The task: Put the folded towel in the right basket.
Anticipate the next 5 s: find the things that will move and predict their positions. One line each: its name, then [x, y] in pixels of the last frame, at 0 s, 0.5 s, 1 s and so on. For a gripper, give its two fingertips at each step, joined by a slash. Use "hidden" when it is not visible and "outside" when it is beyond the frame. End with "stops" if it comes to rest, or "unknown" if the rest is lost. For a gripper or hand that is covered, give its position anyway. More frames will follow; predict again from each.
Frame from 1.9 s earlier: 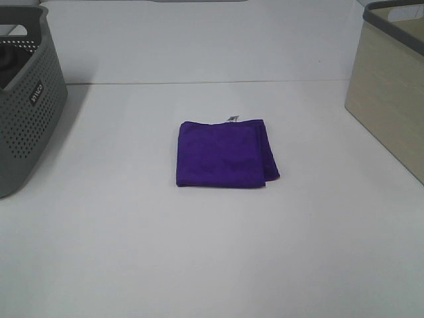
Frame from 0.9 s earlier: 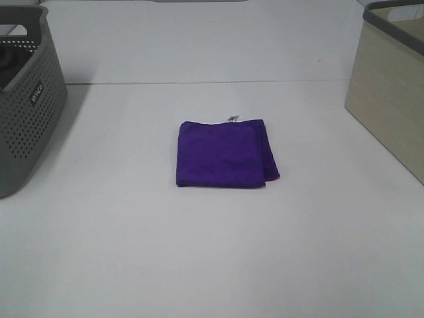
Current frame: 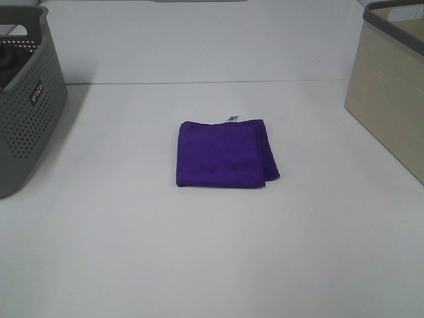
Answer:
folded purple towel: [226, 154] [226, 154] [226, 154] [226, 154] [226, 154] [226, 154] [226, 154] [226, 154] [226, 154] [199, 156] [173, 159]
black robot gripper: outside outside outside outside outside [397, 88]/[423, 106] [306, 105]/[342, 122] [265, 128]/[305, 143] [263, 136]/[301, 151] [216, 146]/[246, 153] [190, 156]/[208, 156]

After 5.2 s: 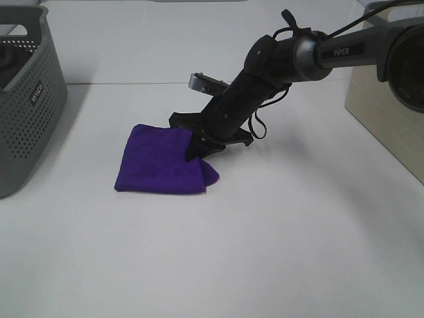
folded purple towel: [165, 160] [262, 32] hidden hidden hidden hidden hidden hidden hidden hidden hidden

